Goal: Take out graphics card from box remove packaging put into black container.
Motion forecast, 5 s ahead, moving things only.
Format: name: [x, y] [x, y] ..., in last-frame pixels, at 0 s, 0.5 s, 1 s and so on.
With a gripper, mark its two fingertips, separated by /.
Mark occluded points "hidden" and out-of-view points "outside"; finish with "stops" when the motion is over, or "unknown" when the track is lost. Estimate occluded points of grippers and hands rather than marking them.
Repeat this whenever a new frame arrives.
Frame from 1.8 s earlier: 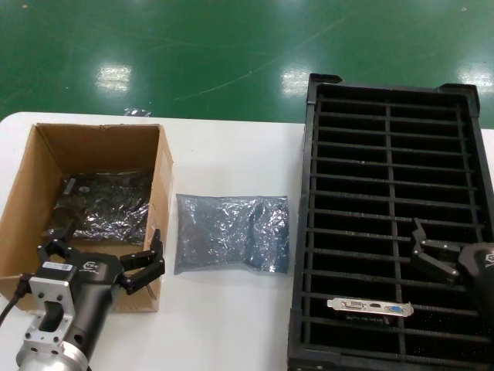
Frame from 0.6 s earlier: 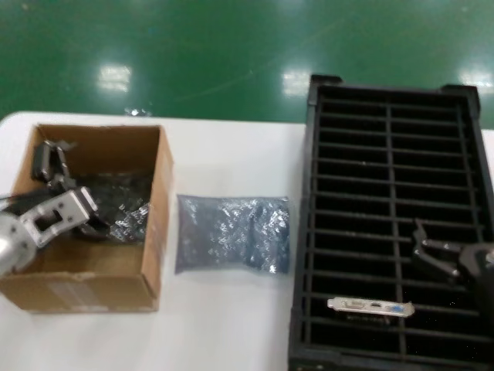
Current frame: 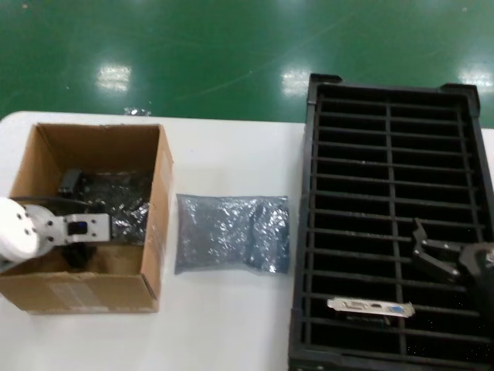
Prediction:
graphics card: [103, 206] [104, 206] [106, 205] [106, 203] [106, 197] [105, 191] [88, 155] [101, 153] [142, 170] [144, 174] [144, 174]
translucent antistatic bag: [102, 207] [104, 206] [105, 205] [105, 203] [105, 198] [104, 191] [92, 153] [107, 151] [145, 166] [150, 172] [151, 174]
robot's left gripper: [93, 183]/[95, 247] [94, 169]/[94, 229] [97, 173]/[97, 223] [93, 179]/[92, 212] [92, 193]/[92, 205] [87, 185]/[87, 189] [68, 140]/[68, 144] [56, 108]/[57, 113] [116, 145]/[117, 149] [128, 153]/[129, 157] [128, 153]/[129, 157]
robot's right gripper: [412, 224]/outside [412, 224]/outside [412, 224]/outside [412, 224]/outside [412, 224]/outside [412, 224]/outside [412, 224]/outside [412, 224]/outside [412, 224]/outside [402, 215]/[485, 204] [320, 229]/[389, 200]

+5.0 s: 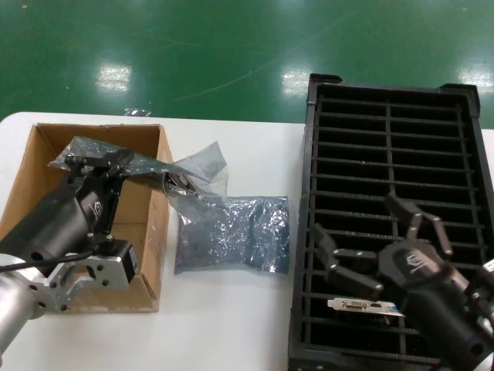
graphics card: [144, 174] [144, 174] [144, 174] [144, 174] [143, 174] [142, 174] [141, 173] [136, 171] [135, 174] [134, 176] [134, 178]
translucent antistatic bag: [151, 174] [151, 174] [151, 174] [150, 174] [149, 174] [148, 175] [147, 174] [144, 172] [142, 173] stops
robot's right gripper: [320, 229]/[389, 200] [272, 253]/[325, 216] [206, 270]/[229, 247] [199, 237]/[205, 230] [200, 205]/[203, 203] [184, 203]/[187, 201] [178, 207]/[182, 204] [166, 203]/[177, 194] [160, 202]/[171, 194] [161, 199]/[164, 197] [153, 199]/[156, 197]

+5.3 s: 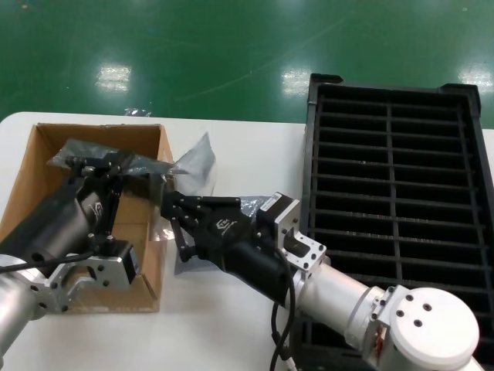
robot's right gripper: [150, 201]/[153, 198] [167, 195]/[171, 192] [187, 191]/[190, 188] [170, 201]/[178, 195] [162, 199]/[177, 187] [161, 193]/[168, 187] [182, 198]/[187, 193] [202, 203]/[205, 200] [182, 196]/[185, 193] [170, 194]/[178, 187] [162, 194]/[180, 178]

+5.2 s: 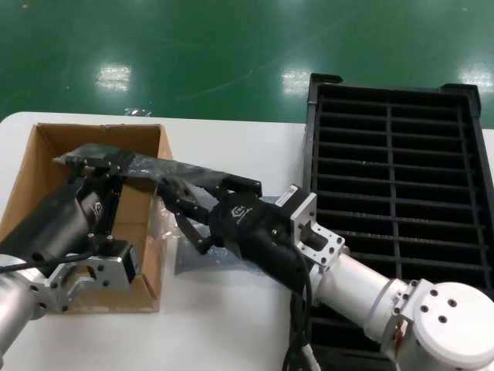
graphics card: [139, 173] [139, 175] [149, 176] [201, 176] [285, 175] [358, 189] [355, 200] [340, 218] [356, 247] [367, 271] [366, 273]
translucent antistatic bag: [145, 182] [145, 182] [144, 179] [145, 166] [162, 165] [167, 172] stops
robot's right gripper: [157, 193]/[176, 176] [155, 186]/[163, 179] [169, 179]/[176, 172] [211, 169]/[219, 162] [311, 179]/[319, 171] [398, 205]/[406, 196] [367, 204]/[375, 194] [354, 226]/[357, 214] [370, 236]/[372, 225] [366, 264]/[368, 252] [365, 268]/[366, 257]

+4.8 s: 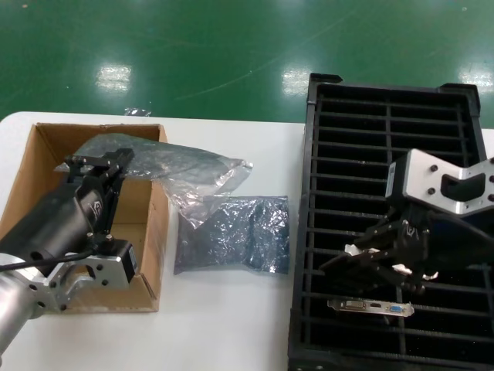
graphics card: [365, 271] [367, 277] [367, 278] [365, 279] [360, 282] [357, 287] stops
translucent antistatic bag: [167, 172] [167, 172] [167, 172] [167, 172] [167, 172] [167, 172] [190, 184] [229, 212] [239, 230] [239, 220] [227, 221]
robot's left gripper: [128, 153]/[129, 157] [128, 153]/[129, 157] [128, 153]/[129, 157] [128, 153]/[129, 157] [128, 153]/[129, 157] [128, 153]/[129, 157] [141, 162]/[143, 166] [189, 221]/[192, 225] [213, 255]/[217, 256] [221, 242]/[224, 243] [211, 241]/[218, 242]
robot's right gripper: [363, 265]/[365, 254] [366, 273]/[367, 262] [367, 275]/[368, 264] [363, 277]/[363, 266] [353, 276]/[354, 261] [343, 259]/[347, 221] [340, 248]/[353, 181] [343, 260]/[360, 169] stops

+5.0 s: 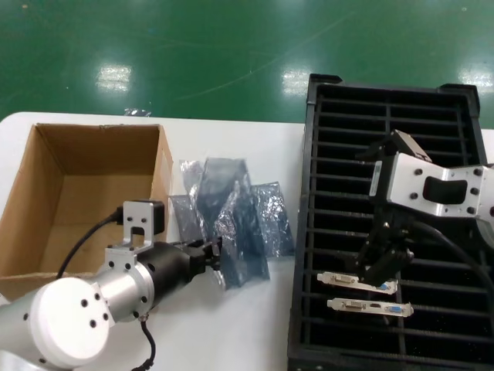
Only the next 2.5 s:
translucent antistatic bag: [227, 221] [244, 242] [248, 250] stops
robot's left gripper: [211, 241]/[218, 242] [210, 220]/[234, 227] [110, 104]/[163, 140] [108, 91]/[182, 143] [120, 108]/[201, 158] [117, 133]/[200, 172]
robot's right gripper: [343, 262]/[361, 167] [343, 262]/[361, 167] [343, 262]/[361, 167] [296, 266]/[318, 171] [252, 247]/[290, 155] [258, 208]/[318, 133]

